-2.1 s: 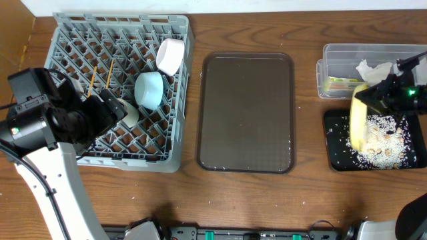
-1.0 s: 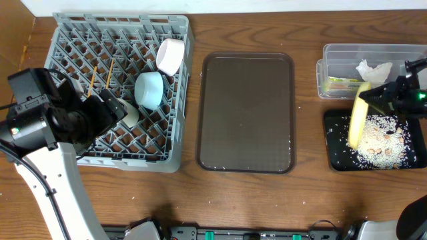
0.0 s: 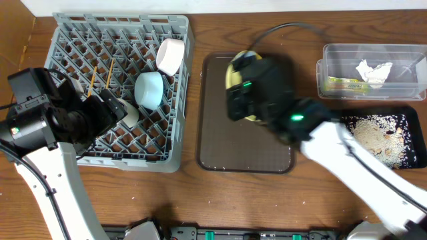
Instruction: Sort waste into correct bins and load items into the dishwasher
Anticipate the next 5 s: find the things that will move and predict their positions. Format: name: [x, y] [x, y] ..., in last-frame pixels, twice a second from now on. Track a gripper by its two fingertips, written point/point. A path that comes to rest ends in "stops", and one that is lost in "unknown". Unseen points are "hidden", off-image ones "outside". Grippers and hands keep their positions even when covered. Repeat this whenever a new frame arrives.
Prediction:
yellow plate: [248, 85] [244, 97] [239, 109] [238, 114] [238, 114] [238, 114] [238, 114] [238, 114] [238, 114] [232, 119] [232, 121]
left gripper: [107, 92]/[125, 113] [107, 92]/[125, 113] [107, 92]/[125, 113] [121, 91]/[141, 109] [185, 99]/[208, 117] [253, 114]/[261, 136] [271, 115]/[273, 136] [264, 114]/[267, 127] [256, 113]/[262, 117] [252, 113]/[258, 119] [262, 110]/[266, 126]
right gripper: [232, 107]/[236, 112] [286, 90]/[284, 103] [339, 73]/[332, 94] [384, 91]/[394, 114] [400, 107]/[422, 130] stops

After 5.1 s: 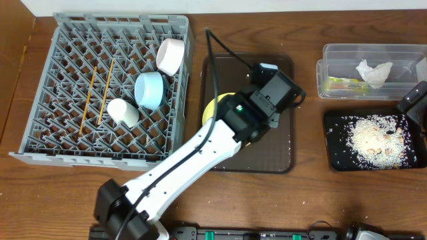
yellow plate: [232, 121] [232, 121] [232, 121] [232, 121] [230, 121] [212, 93] [185, 70] [150, 75] [130, 85] [130, 102] [136, 110]
left gripper: [264, 110]/[267, 127] [213, 82]/[220, 105] [98, 99]/[114, 113] [65, 125]/[74, 141] [55, 134]/[61, 154] [52, 138]/[57, 158] [52, 140]/[58, 161] stops
right gripper: [400, 107]/[422, 130] [400, 107]/[422, 130] [370, 62]/[374, 83] [254, 100]/[254, 119] [247, 112]/[247, 122] [236, 92]/[237, 99] [215, 72]/[216, 79] [179, 74]/[181, 79] [153, 84]/[157, 88] [145, 99]/[149, 104] [145, 100]/[146, 111]

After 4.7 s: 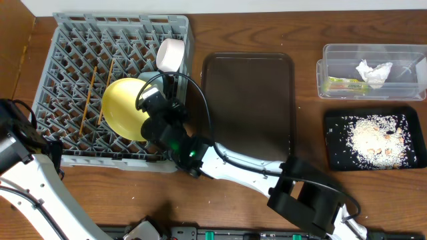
yellow plate: [131, 109] [140, 110] [143, 110] [143, 110] [145, 109] [144, 110] [144, 111] [144, 112] [143, 114] [141, 121] [139, 129]
left gripper: [53, 141]/[59, 163] [53, 141]/[59, 163] [53, 141]/[59, 163] [53, 141]/[59, 163] [71, 124]/[82, 143] [98, 97]/[116, 113] [136, 80]/[150, 89] [148, 83]/[154, 84] [148, 90]/[154, 92] [143, 89]/[149, 91] [132, 95]/[139, 98]
right gripper: [141, 107]/[145, 111] [148, 93]/[147, 110] [152, 104]/[152, 121] [141, 130]/[143, 143] [169, 106]/[171, 124] [211, 69]/[211, 93] [244, 59]/[244, 85] [254, 60]/[254, 87] stops

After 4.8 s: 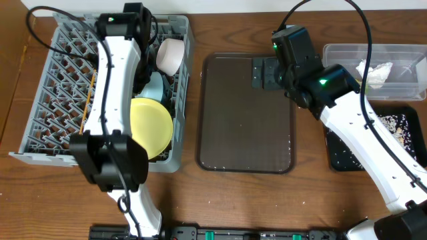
yellow plate: [139, 129] [139, 129] [139, 129] [139, 129] [140, 129] [144, 126] [149, 121] [152, 117] [141, 105] [105, 103] hidden
white cup: hidden hidden [123, 109] [123, 109] [123, 109] [126, 107] [127, 103] [130, 103] hidden hidden hidden
left gripper: [132, 89]/[139, 91] [132, 105]/[139, 107] [90, 105]/[75, 139] [90, 124]/[94, 151] [105, 120]/[100, 137] [125, 126]/[122, 131] [130, 132]/[127, 135] [134, 134]/[131, 140] [124, 125]/[121, 129] [93, 114]/[90, 120] [83, 97]/[79, 100]
right gripper: [253, 59]/[253, 87] [252, 62]/[252, 89] [252, 62]/[252, 89] [251, 63]/[251, 90] [249, 66]/[249, 91] [248, 66]/[248, 91] [248, 66]/[248, 91] [248, 66]/[248, 91] [248, 66]/[248, 91] [254, 60]/[254, 87] [255, 63]/[256, 90]

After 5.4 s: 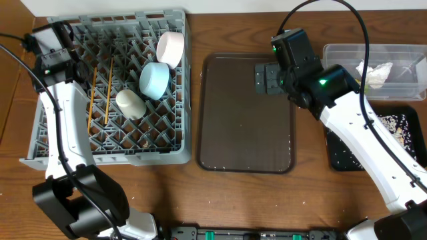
left gripper: [75, 83]/[70, 85] [83, 83]/[68, 86] [88, 94]/[79, 101] [89, 112]/[100, 125] [90, 123]/[112, 140] stops
right gripper: [256, 65]/[257, 93] [254, 66]/[255, 93] [269, 83]/[269, 111] [295, 111]/[295, 140] [311, 130]/[311, 160] [317, 132]/[317, 160] [336, 139]/[358, 148] [348, 139]/[387, 138] [346, 137]/[387, 136] [332, 137]/[373, 133] [329, 137]/[370, 133]

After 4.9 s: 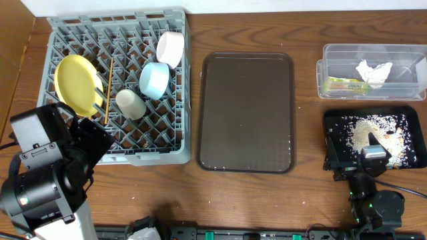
left gripper: [90, 123]/[112, 140] [90, 123]/[112, 140] [93, 128]/[118, 147] [117, 133]/[150, 141] [140, 139]/[183, 136] [145, 131]/[182, 134] [139, 136]/[177, 133] [133, 138]/[172, 133] stops

